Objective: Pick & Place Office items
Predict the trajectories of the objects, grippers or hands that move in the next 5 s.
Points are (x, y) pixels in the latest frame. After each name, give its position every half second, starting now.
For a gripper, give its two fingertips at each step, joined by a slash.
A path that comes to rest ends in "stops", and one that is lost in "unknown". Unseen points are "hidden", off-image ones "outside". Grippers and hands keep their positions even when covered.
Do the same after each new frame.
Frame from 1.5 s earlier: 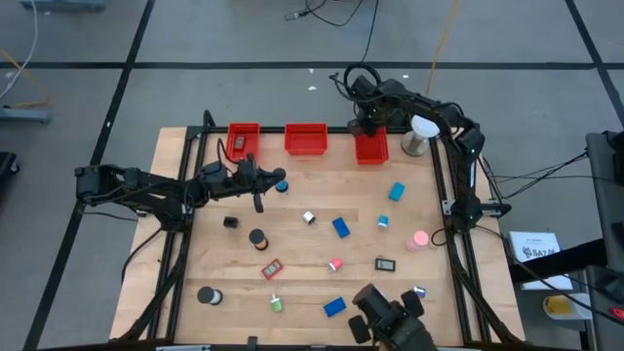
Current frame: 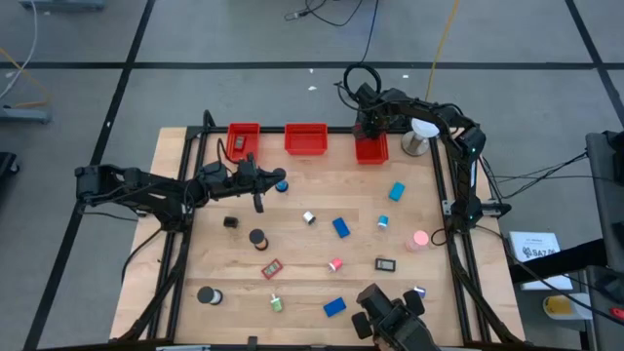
robot's right gripper: (370, 135)/(378, 132) (371, 133)/(380, 129) (370, 129)/(378, 126) (369, 127)/(378, 124) (377, 135)/(383, 131) (396, 157)/(396, 156) (387, 155)/(387, 155) (377, 151)/(377, 151) (359, 163)/(359, 163) stops

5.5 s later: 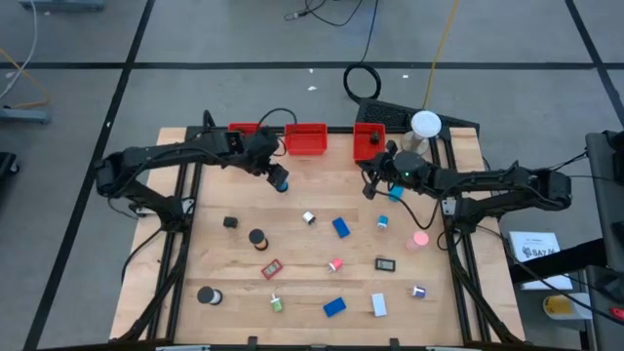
blue bottle with black cap: (281, 182) (281, 182) hidden hidden hidden (295, 135) stops
robot's left gripper: (271, 166)/(282, 175) (270, 167)/(286, 179) (274, 171)/(283, 179) (284, 122)/(294, 129) (290, 125)/(299, 132) (290, 124)/(298, 130) (285, 117)/(299, 128) (294, 125)/(298, 130) (305, 164)/(305, 165) (309, 191)/(309, 191) (317, 201)/(317, 201)
robot's right gripper: (356, 161)/(356, 161) (355, 161)/(355, 161) (355, 161)/(355, 161) (355, 160)/(355, 160) (355, 160)/(355, 159) (355, 160)/(355, 160) (355, 160)/(355, 160) (354, 159)/(354, 159) (354, 159)/(354, 159) (350, 167)/(350, 167) (354, 183)/(354, 182)

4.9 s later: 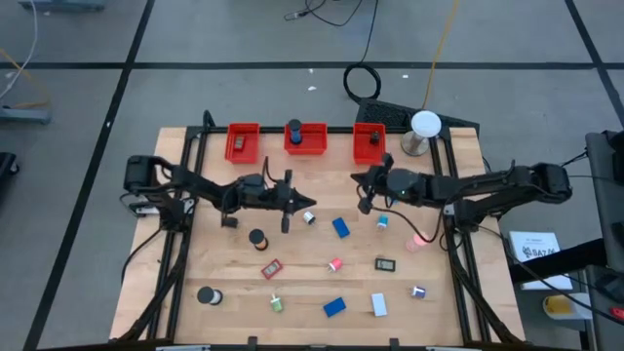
dark blue eraser: (340, 227) (340, 227) (340, 227) (340, 227) (338, 222) (335, 212) (331, 205) (325, 205) (321, 207) (320, 208) (305, 192)
robot's left gripper: (317, 203)/(317, 203) (316, 195)/(316, 195) (316, 191)/(316, 191) (316, 191)/(316, 191) (315, 187)/(315, 187) (311, 188)/(312, 189) (312, 197)/(313, 207) (322, 196)/(320, 215) (318, 200)/(317, 216) (316, 201)/(315, 213) (303, 188)/(304, 198)
robot's right gripper: (351, 177)/(351, 177) (358, 201)/(363, 195) (370, 199)/(387, 191) (347, 213)/(362, 203) (336, 234)/(348, 221) (340, 228)/(344, 221) (335, 211)/(336, 201) (327, 210)/(328, 201) (322, 212)/(323, 202) (320, 212)/(321, 203) (322, 205)/(324, 192)

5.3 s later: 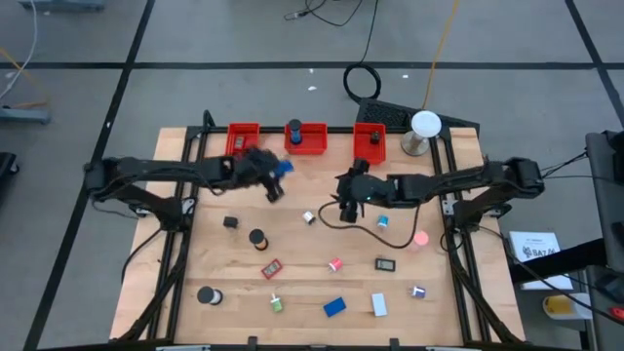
dark blue eraser: (283, 168) hidden hidden hidden hidden (250, 141) stops
robot's left gripper: (275, 163)/(281, 171) (242, 136)/(251, 138) (242, 138)/(250, 139) (244, 141)/(254, 141) (241, 136)/(254, 138) (222, 140)/(229, 142) (221, 134)/(222, 134) (224, 133)/(224, 133) (220, 129)/(220, 129) (222, 136)/(222, 136) (227, 131)/(228, 132)
robot's right gripper: (332, 192)/(336, 177) (340, 185)/(342, 180) stops

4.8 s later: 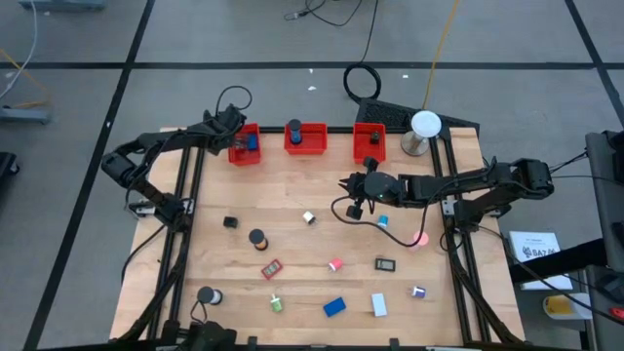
small white and black sharpener: (309, 217) (309, 217) (309, 217) (309, 217) (309, 217) (309, 217) (309, 217) (309, 219) (313, 216) (317, 204) (318, 203)
robot's left gripper: (225, 135)/(226, 135) (230, 127)/(231, 127) (246, 131)/(247, 131) (270, 171)/(270, 171) (274, 173)/(276, 176) (299, 185)/(301, 197) (309, 204)/(308, 219) (309, 214)/(307, 226) (317, 212)/(316, 220) (318, 202)/(318, 209) (319, 201)/(320, 209)
robot's right gripper: (339, 183)/(340, 181) (340, 183)/(340, 181) (341, 183)/(342, 181) (338, 186)/(338, 185) (338, 185)/(338, 185) (338, 185)/(338, 185) (338, 186)/(338, 186) (338, 186)/(338, 186) (338, 186)/(339, 186) (330, 203)/(331, 193) (326, 205)/(327, 196)

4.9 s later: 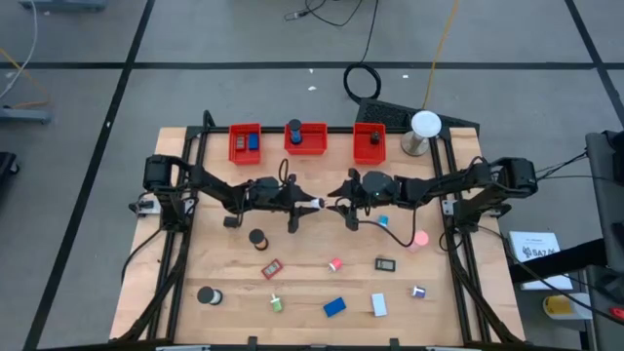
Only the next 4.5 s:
small white and black sharpener: (318, 203) (319, 203) (323, 201) (336, 190) hidden hidden hidden hidden hidden hidden
robot's left gripper: (318, 201)/(319, 209) (320, 201)/(320, 209) (320, 200)/(321, 209) (305, 187)/(307, 199) (306, 187)/(306, 188) (306, 184)/(306, 185) (298, 184)/(298, 185) (299, 190)/(299, 190) stops
robot's right gripper: (326, 206)/(327, 195) (325, 205)/(326, 197) (325, 203)/(325, 201) (342, 183)/(342, 182) (360, 180)/(361, 178) (361, 177)/(363, 170) (360, 174)/(364, 165) (351, 165)/(351, 165) (359, 175)/(359, 168) (369, 184)/(366, 174)

